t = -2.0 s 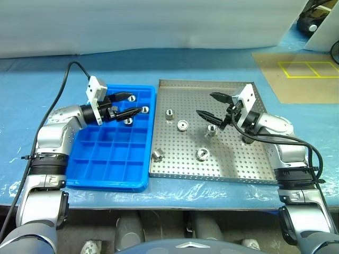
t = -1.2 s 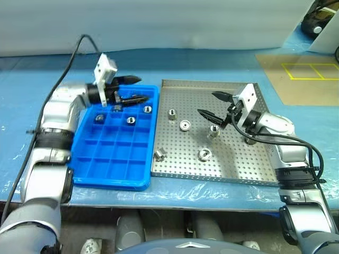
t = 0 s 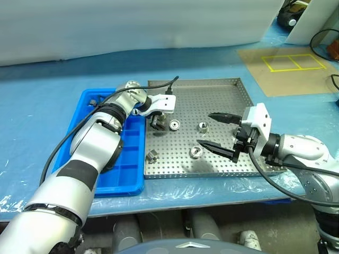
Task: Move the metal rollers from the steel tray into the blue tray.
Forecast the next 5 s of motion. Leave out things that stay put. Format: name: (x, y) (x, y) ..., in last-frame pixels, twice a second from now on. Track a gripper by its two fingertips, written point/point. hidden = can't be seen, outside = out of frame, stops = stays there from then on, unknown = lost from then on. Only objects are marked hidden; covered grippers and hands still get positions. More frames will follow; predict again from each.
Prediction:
metal roller: (162, 115) (161, 115) (160, 115) (158, 114) (157, 112) (152, 106) (124, 90) (100, 118) (90, 134) (99, 137) (103, 139)
metal roller: (152, 156) (151, 156) (151, 156) (149, 158) (149, 159) (151, 159) (156, 158) (166, 156) (172, 154) (172, 153) (169, 153)
metal roller: (174, 125) (173, 125) (172, 125) (170, 126) (170, 126) (173, 127) (180, 127) (193, 127) (201, 127) (201, 127) (198, 125)
metal roller: (196, 152) (194, 151) (194, 151) (192, 153) (193, 153) (195, 154) (201, 156) (211, 159) (217, 161) (217, 160) (215, 158)
left gripper: (165, 116)/(165, 130) (162, 115)/(155, 129) (161, 114)/(154, 122) (160, 113)/(155, 117) (159, 110)/(154, 115) (154, 104)/(150, 109) (125, 88)/(124, 93) (99, 118)/(99, 123) (90, 135)/(88, 140) (99, 137)/(97, 141) (95, 129)/(101, 139)
right gripper: (208, 115)/(197, 140) (211, 118)/(199, 141) (214, 119)/(200, 141) (212, 116)/(199, 138) (209, 114)/(195, 137) (202, 111)/(190, 135) (181, 102)/(175, 127) (147, 104)/(149, 131) (131, 112)/(138, 140) (140, 113)/(145, 140) (141, 111)/(146, 138)

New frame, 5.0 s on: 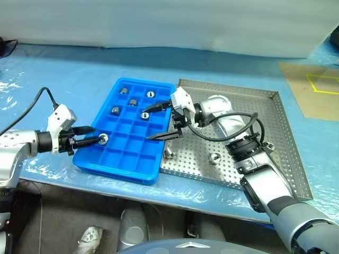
metal roller: (103, 139) (105, 138) hidden hidden hidden hidden (82, 154) (82, 154) hidden hidden hidden
metal roller: (169, 153) (171, 152) (158, 154) (158, 154) (158, 155) (156, 155) (155, 156) (154, 156) (153, 155) (152, 151) (151, 146)
metal roller: (198, 125) (198, 126) (183, 125) (183, 125) (182, 125) (180, 125) (178, 125) (177, 125) (177, 125) stops
metal roller: (215, 158) (216, 158) (202, 154) (202, 153) (202, 154) (200, 153) (199, 152) (199, 152) (198, 151) stops
left gripper: (95, 129)/(101, 139) (122, 72)/(126, 83) (169, 114)/(163, 125) (171, 132)/(159, 141) (165, 144)/(153, 152) (160, 148)/(150, 157) (154, 152)/(147, 162) (154, 155)/(149, 166) (157, 155)/(154, 167) (156, 149)/(154, 158) (155, 144)/(152, 152)
right gripper: (141, 111)/(146, 138) (174, 104)/(173, 129) (192, 113)/(184, 136) (194, 117)/(184, 140) (193, 118)/(182, 140) (190, 120)/(179, 142) (187, 122)/(176, 144) (183, 122)/(172, 145) (181, 124)/(171, 147) stops

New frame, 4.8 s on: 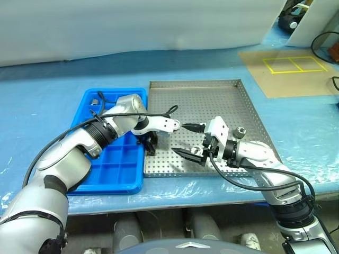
metal roller: (151, 148) (150, 144) (150, 140) (153, 135) (156, 133) (157, 133) (157, 133) hidden hidden (165, 130) (164, 128)
left gripper: (155, 145)/(152, 155) (154, 143)/(151, 149) (155, 139)/(151, 145) (160, 125)/(158, 130) (163, 117)/(159, 122) (162, 120)/(154, 127) (161, 126)/(151, 134) (161, 126)/(151, 134) (169, 125)/(156, 133) (180, 121)/(164, 130) (175, 110)/(155, 126)

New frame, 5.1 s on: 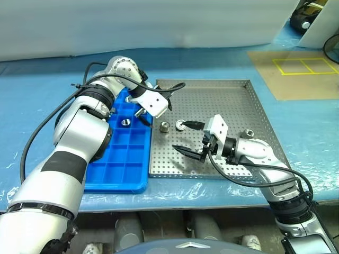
metal roller: hidden hidden hidden hidden hidden hidden hidden (93, 148) (97, 143) (96, 142) (99, 141)
metal roller: (165, 127) (163, 127) (164, 127) (163, 127) (162, 127) (159, 128) (157, 115) (130, 104) (114, 117) (115, 129) (119, 130)
metal roller: (181, 125) (179, 125) (179, 125) (179, 125) (178, 125) (177, 125) (177, 125) hidden hidden hidden (195, 126)
metal roller: (201, 152) (200, 152) (200, 152) (200, 152) (199, 152) (198, 152) (198, 152) (208, 157) (212, 158) stops
left gripper: (172, 110)/(153, 128) (175, 122)/(160, 134) (172, 125)/(159, 137) (169, 125)/(158, 136) (166, 126)/(158, 135) (163, 126)/(157, 134) (162, 110)/(156, 121) (133, 98)/(130, 111) (115, 110)/(116, 123) (115, 119)/(117, 133) (140, 91)/(140, 110)
right gripper: (182, 123)/(172, 146) (180, 123)/(171, 147) (183, 128)/(177, 153) (191, 129)/(184, 151) (193, 128)/(185, 150) (193, 128)/(184, 150) (188, 119)/(182, 141) (162, 111)/(161, 136) (147, 112)/(149, 138) (151, 114)/(152, 139) (165, 111)/(164, 135)

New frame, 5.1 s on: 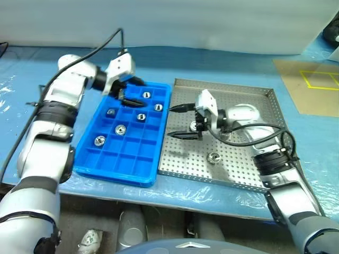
metal roller: (100, 141) hidden (80, 155) (79, 156) (79, 157) (81, 155) (88, 150) (94, 145) stops
metal roller: (120, 130) (111, 131) hidden hidden hidden hidden hidden (116, 129) stops
metal roller: (195, 126) (184, 126) (177, 124) (174, 123) (172, 122) (160, 129) (134, 147) (108, 165) (96, 165) (98, 164) (105, 165)
metal roller: (213, 158) (204, 155) (198, 152) (198, 152) (198, 152) (200, 153) (205, 155) (210, 157) stops
left gripper: (146, 84)/(146, 104) (177, 106)/(175, 123) (180, 117)/(177, 131) (177, 121)/(172, 133) (175, 120)/(171, 129) (164, 126)/(160, 135) (138, 143)/(135, 155) (112, 160)/(110, 174) (100, 159)/(99, 173) (107, 137)/(108, 153) (125, 104)/(127, 122)
right gripper: (168, 110)/(167, 134) (205, 112)/(196, 134) (217, 119)/(204, 140) (217, 120)/(204, 140) (215, 120)/(202, 140) (204, 117)/(193, 138) (183, 114)/(177, 136) (162, 111)/(160, 134) (157, 110)/(157, 135) (166, 110)/(165, 133) (180, 107)/(176, 130)

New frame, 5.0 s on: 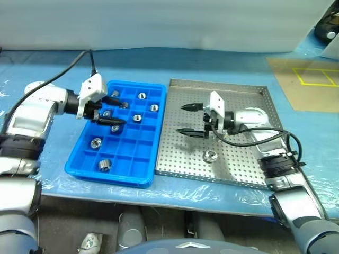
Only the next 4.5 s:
metal roller: (96, 143) hidden (76, 159) (81, 156) (82, 155) (84, 154) (83, 154) (82, 155) (83, 154) (93, 146)
metal roller: (116, 129) hidden hidden (101, 138) (102, 137) (103, 136) (103, 136) (102, 137) (103, 137) (114, 130)
metal roller: (105, 165) (99, 174) hidden (93, 177) (94, 176) (95, 175) (95, 175) (93, 176) (94, 176) (103, 168)
metal roller: (210, 156) (204, 155) (193, 151) (198, 153) (199, 152) (200, 153) (199, 147) (196, 142) (164, 120) (124, 136)
left gripper: (125, 104)/(127, 122) (177, 103)/(175, 120) (199, 117)/(193, 135) (159, 124)/(154, 141) (160, 131)/(154, 151) (157, 131)/(153, 150) (156, 127)/(152, 146) (151, 118)/(150, 137) (118, 84)/(122, 99) (107, 110)/(111, 127)
right gripper: (180, 107)/(176, 130) (219, 113)/(207, 133) (224, 129)/(209, 148) (213, 129)/(202, 148) (207, 137)/(198, 156) (200, 141)/(193, 161) (200, 140)/(195, 154) (198, 139)/(193, 149) (166, 115)/(162, 129) (126, 131)/(124, 145)

